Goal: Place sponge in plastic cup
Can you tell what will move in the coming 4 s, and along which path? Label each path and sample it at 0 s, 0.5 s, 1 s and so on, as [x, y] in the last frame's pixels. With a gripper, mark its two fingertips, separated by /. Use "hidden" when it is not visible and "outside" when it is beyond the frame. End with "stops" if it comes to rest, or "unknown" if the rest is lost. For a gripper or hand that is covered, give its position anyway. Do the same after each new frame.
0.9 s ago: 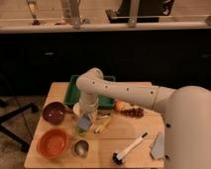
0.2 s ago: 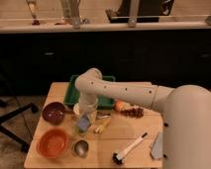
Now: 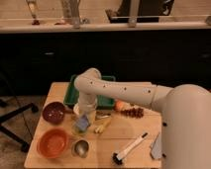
blue sponge: [82, 123] [81, 125] [79, 126] [78, 127] [77, 127] [77, 127] [77, 127] [78, 126] [79, 126]
robot's right gripper: [86, 121]/[85, 119] [85, 122]/[83, 121] [83, 123]/[81, 122] [82, 124]/[80, 123] [81, 124]/[79, 123] [85, 127]/[76, 121] [90, 130]/[72, 117] [90, 130]/[72, 117] [94, 128]/[76, 114]

